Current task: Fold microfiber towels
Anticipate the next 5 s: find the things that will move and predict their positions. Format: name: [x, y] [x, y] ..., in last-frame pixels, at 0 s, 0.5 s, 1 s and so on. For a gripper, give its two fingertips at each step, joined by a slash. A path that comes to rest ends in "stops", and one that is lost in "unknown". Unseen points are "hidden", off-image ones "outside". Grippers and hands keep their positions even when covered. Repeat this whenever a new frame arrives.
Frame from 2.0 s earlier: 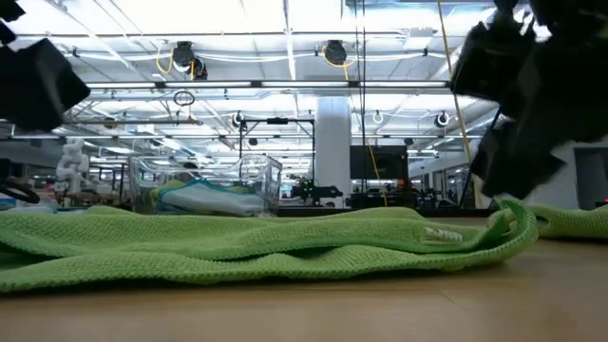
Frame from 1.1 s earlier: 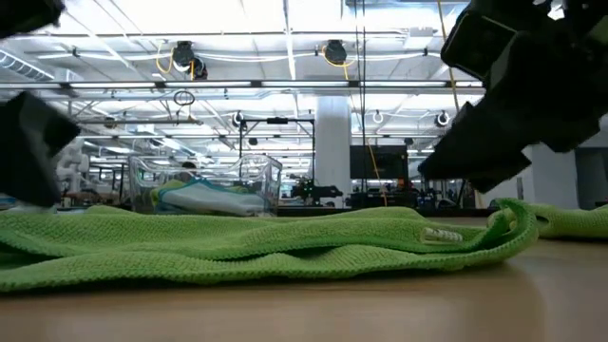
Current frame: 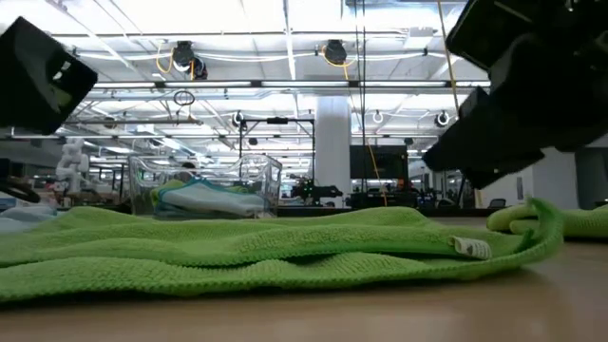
green microfiber towel with white tag: [262, 252] [263, 252] [265, 252] [275, 257] stops
robot's left gripper: [46, 122]/outside [132, 143]/[41, 107] [183, 161]/[139, 142] [196, 225]/[178, 234] [199, 241]/[179, 248] [226, 142]/[207, 120] [229, 150]/[214, 135] [201, 178]/[189, 169] [172, 157]/[156, 147] [148, 169]/[146, 154] [117, 210]/[135, 191]
robot's right gripper: [431, 160]/[430, 161] [505, 256]/[502, 258] [401, 211]/[400, 211] [471, 278]/[468, 279] [448, 196]/[446, 197] [413, 175]/[412, 175] [413, 185]/[411, 186] [408, 176]/[404, 175] [429, 170]/[424, 174] [435, 145]/[428, 154] [428, 131]/[422, 141]

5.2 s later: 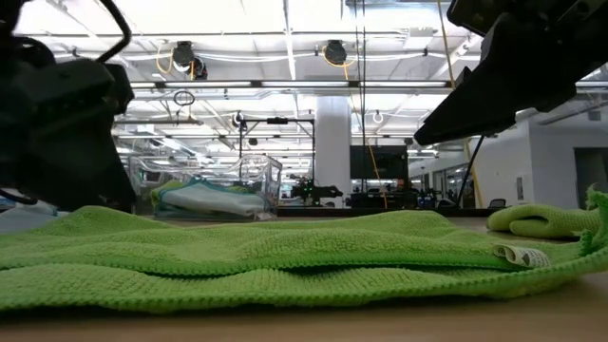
green microfiber towel with white tag: [277, 258] [277, 259] [274, 259] [268, 256] [262, 249] [256, 241] [256, 241] [254, 239] [254, 238] [257, 237] [266, 234]
robot's left gripper: [109, 224]/[132, 207] [108, 244]/[117, 236] [99, 244]/[99, 244] [115, 208]/[115, 208] [143, 177]/[143, 176] [161, 157]/[161, 157] [162, 156]/[162, 156] [168, 147]/[168, 147] [169, 147]/[168, 147] [153, 160]/[149, 138] [89, 186]/[94, 156]
robot's right gripper: [427, 130]/[421, 140] [427, 130]/[421, 140] [300, 113]/[307, 128] [166, 134]/[188, 157] [170, 140]/[180, 158] [173, 141]/[178, 157] [175, 147]/[176, 154] [175, 147]/[176, 152] [173, 153]/[173, 153] [177, 157]/[177, 157] [195, 166]/[196, 166]

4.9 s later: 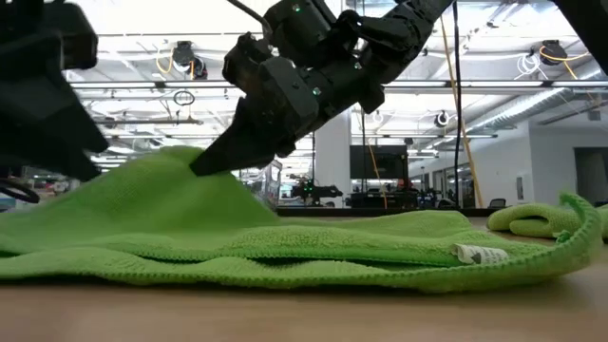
green microfiber towel with white tag: [264, 235] [272, 232] [300, 233] [337, 233] [355, 233] [355, 233] [352, 232] [332, 230] [322, 231] [324, 234] [325, 237]
robot's left gripper: [103, 181]/[106, 152] [71, 187]/[84, 144] [82, 203]/[109, 170] [123, 209]/[152, 181] [156, 209]/[182, 188] [166, 233]/[191, 215] [182, 242]/[183, 241] [175, 214]/[176, 214] [182, 212]/[183, 212] stops
robot's right gripper: [194, 168]/[194, 168] [202, 167]/[202, 167] [230, 177]/[231, 177] [278, 176]/[278, 176] [297, 176]/[297, 177] [299, 178]/[299, 178] [296, 176]/[296, 176] [283, 164]/[283, 165] [280, 168]/[283, 176] [270, 182]/[272, 192] [262, 199]/[266, 209]

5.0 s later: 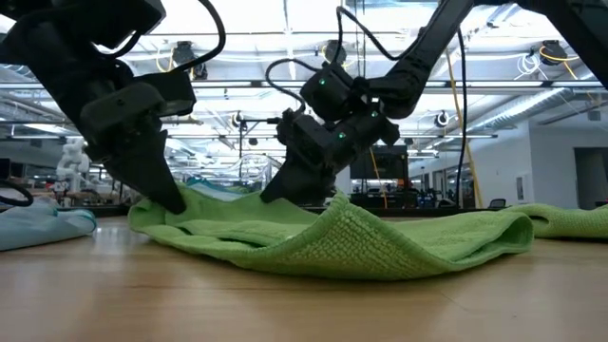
green microfiber towel with white tag: [325, 237] [325, 235] [315, 211] [310, 195] [310, 195] [313, 200] [315, 203] [314, 202] [318, 221] [318, 228] [315, 231]
robot's left gripper: [183, 212]/[183, 212] [183, 207]/[183, 207] [243, 127]/[243, 127] [250, 127]/[250, 126] [243, 108]/[242, 108] [242, 119]/[242, 119] [230, 157]/[230, 157] [222, 161]/[221, 160] [213, 169]/[201, 150] [251, 147]/[248, 129] [237, 220]/[237, 219]
robot's right gripper: [262, 199]/[266, 209] [264, 190]/[264, 191] [340, 151]/[340, 151] [346, 134]/[346, 134] [361, 130]/[361, 130] [384, 160]/[384, 160] [400, 192]/[400, 192] [421, 186]/[420, 186] [472, 182]/[434, 201] [391, 117]/[369, 142] [343, 256]/[340, 257]

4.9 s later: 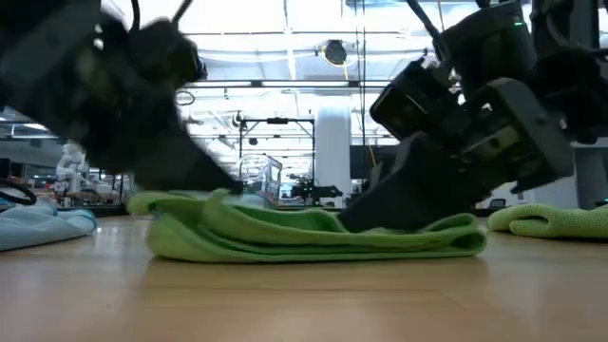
green microfiber towel with white tag: [312, 234] [327, 219] [345, 231] [356, 238] stops
robot's left gripper: [243, 193]/[243, 190] [284, 140]/[284, 138] [267, 247]/[267, 246] [269, 234]/[269, 233] [271, 161]/[271, 159] [305, 130]/[317, 118] [302, 147]/[323, 136] [299, 206]/[324, 200] [390, 137]/[414, 120] [381, 185]/[387, 183] [329, 241]/[330, 241]
robot's right gripper: [343, 238]/[338, 241] [345, 169]/[344, 170] [390, 205]/[387, 206] [427, 193]/[389, 211] [469, 152]/[417, 168] [464, 166]/[424, 174] [449, 174]/[416, 177] [464, 181]/[433, 187] [512, 208]/[463, 194] [536, 222]/[479, 185] [508, 254]/[451, 209]

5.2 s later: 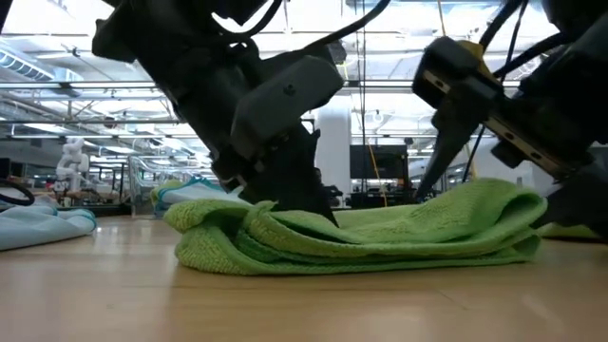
green microfiber towel with white tag: [359, 234] [365, 228] [342, 195] [334, 183] [331, 181] [287, 146] [232, 95] [219, 123] [208, 127] [204, 126] [202, 123]
robot's left gripper: [328, 249]/[330, 249] [332, 253]/[334, 253] [332, 106]/[338, 103] [315, 112]/[356, 94] [338, 179]/[366, 183] [285, 126]/[285, 127] [247, 80]/[247, 80] [231, 109]/[231, 109] [221, 113]/[221, 113] [213, 112]/[213, 112] [226, 102]/[226, 102]
robot's right gripper: [493, 275]/[433, 226] [476, 285]/[443, 262] [393, 171]/[392, 171] [363, 147]/[362, 147] [368, 148]/[367, 149] [346, 107]/[341, 111] [349, 104]/[343, 106] [337, 97]/[336, 100] [332, 101]/[334, 102] [331, 94]/[333, 96] [308, 103]/[310, 107]

